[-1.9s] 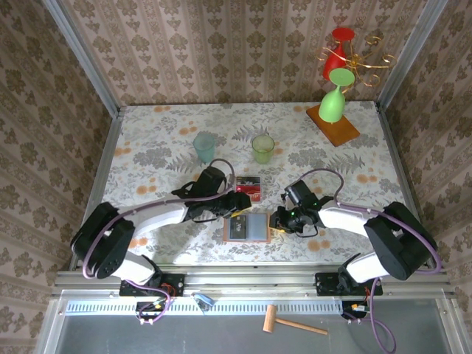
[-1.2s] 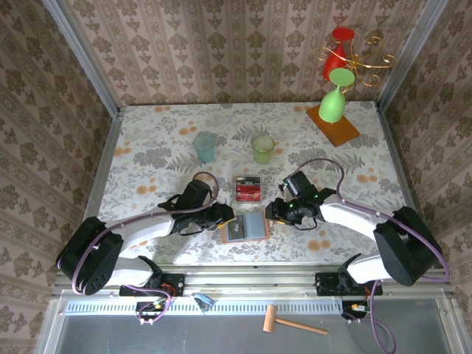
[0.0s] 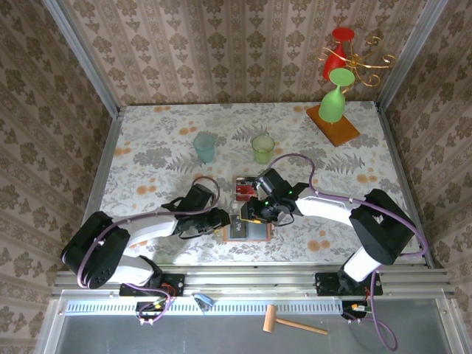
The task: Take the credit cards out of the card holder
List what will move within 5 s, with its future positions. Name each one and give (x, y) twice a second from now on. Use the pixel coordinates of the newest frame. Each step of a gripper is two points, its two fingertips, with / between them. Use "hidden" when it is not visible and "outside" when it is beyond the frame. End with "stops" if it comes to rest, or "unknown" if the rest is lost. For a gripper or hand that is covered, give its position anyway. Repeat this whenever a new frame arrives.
black VIP card: (238, 227) (238, 227) (239, 227) (239, 227) (242, 227) (246, 227) stops
robot's left gripper: (223, 225)/(229, 222) (226, 218)/(231, 216) (234, 221)/(236, 220) (234, 222)/(235, 221) (233, 223)/(234, 223) (232, 225)/(233, 224) (232, 225)/(234, 224) (232, 223)/(233, 222) (239, 223)/(239, 222) stops
robot's right gripper: (242, 218)/(249, 219) (244, 220)/(249, 222) (244, 223)/(248, 225) (243, 224)/(246, 225) (242, 223)/(249, 226) (246, 224)/(254, 226) (248, 224)/(256, 226) (249, 219)/(257, 221) (253, 220)/(259, 222) (252, 222)/(257, 224) (252, 223)/(257, 225)

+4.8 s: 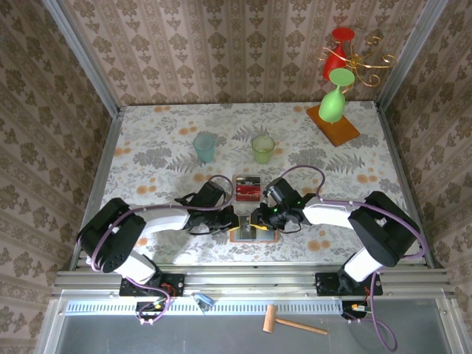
black VIP card: (249, 228) (249, 228) (248, 228) (248, 228) (249, 228) (250, 227) (253, 227) (258, 227) stops
robot's right gripper: (251, 223)/(256, 225) (252, 224)/(257, 225) (254, 222)/(258, 224) (254, 225)/(258, 226) (253, 225)/(256, 226) (254, 225)/(255, 226) (262, 222)/(263, 223) (267, 221)/(268, 221) (263, 224)/(266, 225) (261, 222)/(263, 223) (261, 223)/(262, 224)

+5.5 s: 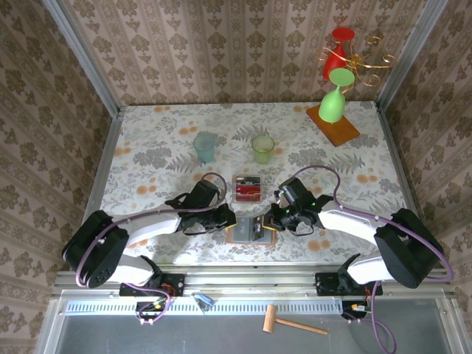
black VIP card: (260, 227) (261, 209) (257, 190) (252, 182) (249, 178) (250, 178) (249, 179) stops
robot's left gripper: (235, 223)/(236, 222) (221, 217)/(223, 216) (218, 221)/(221, 219) (215, 217)/(218, 215) (211, 217)/(214, 214) (209, 216)/(212, 214) (209, 217)/(212, 215) (215, 216)/(219, 214) (228, 220)/(230, 219) (232, 223)/(233, 223) (230, 229)/(231, 228)
robot's right gripper: (263, 225)/(263, 225) (264, 207)/(264, 207) (259, 189)/(259, 189) (254, 178)/(254, 178) (248, 169)/(248, 169) (249, 176)/(249, 176) (249, 181)/(249, 177) (247, 176)/(249, 170) (251, 194)/(256, 190) (255, 200)/(261, 198) (249, 212)/(254, 212)

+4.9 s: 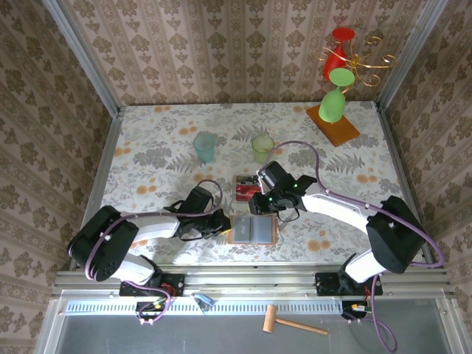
robot's right gripper: (252, 209)/(257, 208) (241, 224)/(246, 225) (235, 232)/(242, 232) (235, 232)/(242, 233) (237, 231)/(243, 232) (239, 233)/(244, 233) (240, 233)/(244, 233) stops

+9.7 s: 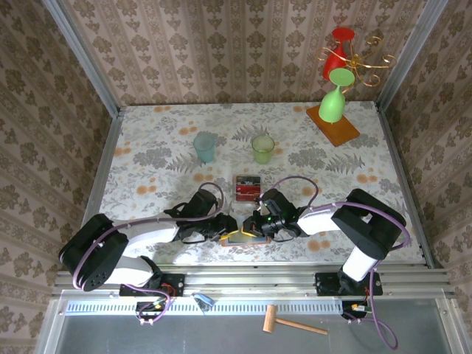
robot's left gripper: (232, 233)/(238, 229) (235, 226)/(241, 222) (244, 221)/(249, 218) (254, 222)/(259, 219) (254, 223)/(261, 219) (251, 225)/(260, 221) (252, 222)/(262, 216) (241, 222)/(250, 217) (234, 230)/(240, 227) (229, 230)/(234, 226) (227, 231)/(232, 228)
robot's right gripper: (243, 230)/(243, 230) (248, 226)/(251, 227) (268, 214)/(272, 216) (276, 216)/(280, 218) (276, 215)/(280, 218) (276, 215)/(280, 218) (276, 216)/(280, 218) (267, 216)/(272, 218) (251, 224)/(255, 225) (242, 228)/(245, 229) (239, 229)/(242, 230)

